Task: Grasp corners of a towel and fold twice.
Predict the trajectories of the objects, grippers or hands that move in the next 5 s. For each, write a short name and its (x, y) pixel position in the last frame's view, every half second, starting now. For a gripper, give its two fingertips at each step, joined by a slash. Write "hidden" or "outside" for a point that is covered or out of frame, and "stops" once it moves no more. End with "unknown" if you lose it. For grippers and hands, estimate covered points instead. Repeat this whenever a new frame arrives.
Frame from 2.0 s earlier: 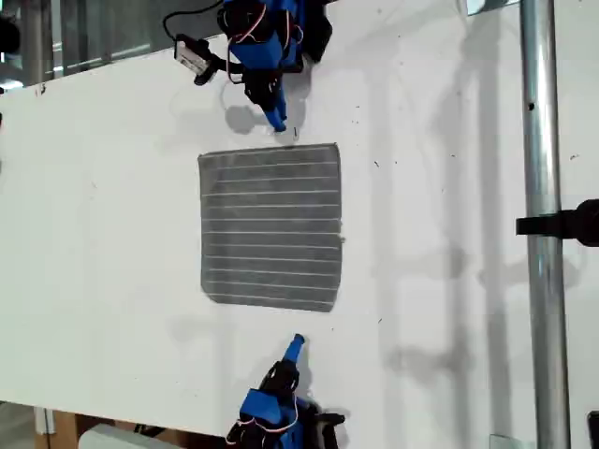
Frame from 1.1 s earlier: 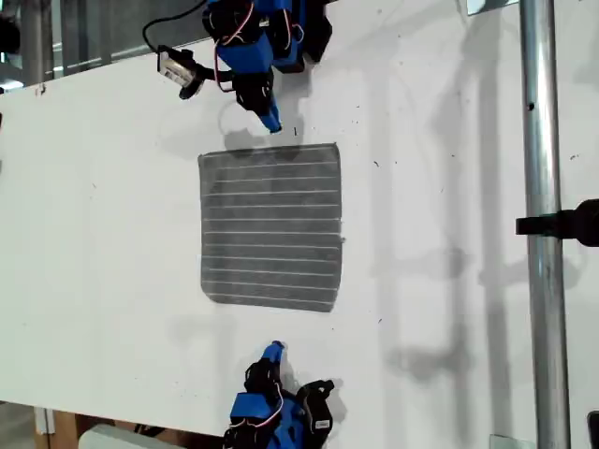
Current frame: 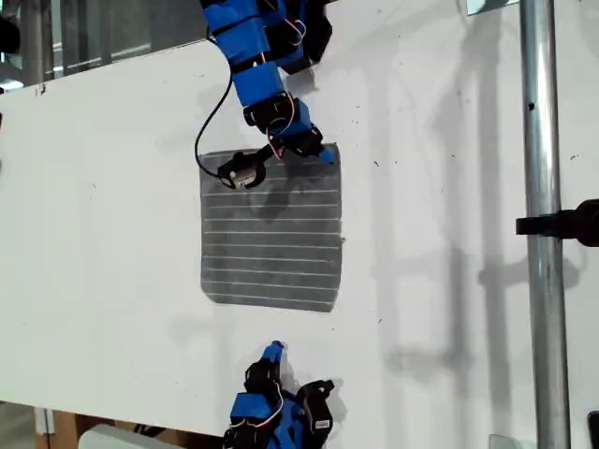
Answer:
gray striped towel: (271, 226) (271, 226) (271, 224) (271, 224) (271, 224) (272, 224) (282, 225) (291, 227) (280, 229) (243, 231) (234, 231)
robot's left gripper: (278, 339)/(278, 339) (278, 339)/(278, 339) (280, 337)/(281, 340) (289, 332)/(289, 334) (312, 306)/(297, 320) (320, 293)/(307, 308) (328, 293)/(328, 294) (340, 295)/(339, 295) (309, 298)/(309, 298) (225, 293)/(225, 293) (240, 290)/(240, 290)
robot's right gripper: (316, 147)/(303, 132) (314, 150)/(308, 140) (321, 156)/(321, 156) (321, 156)/(321, 156) (321, 156)/(321, 156) (321, 156)/(321, 156) (321, 156)/(321, 156) (325, 160)/(325, 160) (304, 164)/(304, 164) (211, 166)/(211, 166) (228, 163)/(228, 163)

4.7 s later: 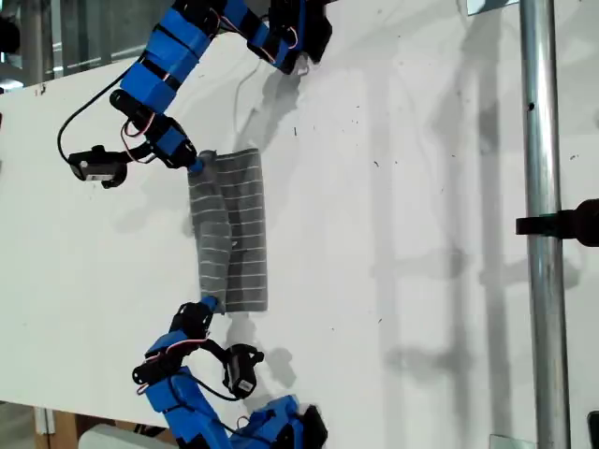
gray striped towel: (229, 231) (236, 231) (243, 230) (243, 230) (243, 230) (245, 231) (243, 230) (243, 231) (243, 232) (246, 228) (251, 222)
robot's left gripper: (215, 293)/(215, 293) (251, 290)/(251, 290) (245, 311)/(241, 326) (262, 336)/(261, 340) (269, 335)/(268, 339) (271, 336)/(270, 339) (273, 336)/(271, 339) (273, 336)/(271, 339) (273, 336)/(272, 339) (275, 336)/(274, 339) (282, 334)/(280, 338)
robot's right gripper: (199, 166)/(199, 166) (240, 164)/(240, 164) (229, 150)/(222, 128) (239, 135)/(240, 112) (226, 156)/(230, 146) (243, 148)/(246, 116) (231, 142)/(234, 111) (247, 146)/(246, 112) (243, 178)/(240, 154) (245, 133)/(245, 133) (245, 176)/(245, 176)

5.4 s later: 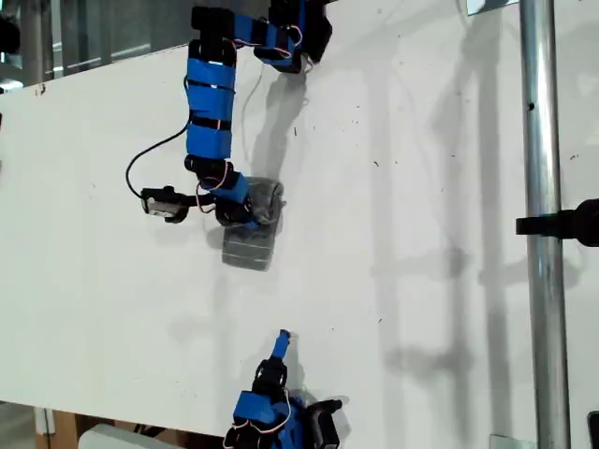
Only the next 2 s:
robot's left gripper: (285, 334)/(284, 338) (285, 331)/(284, 336) (290, 332)/(289, 336) (298, 340)/(295, 344) (298, 340)/(295, 344)
robot's right gripper: (251, 224)/(250, 221) (196, 231)/(198, 221) (248, 143)/(249, 138) (263, 120)/(263, 119) (278, 119)/(280, 115)

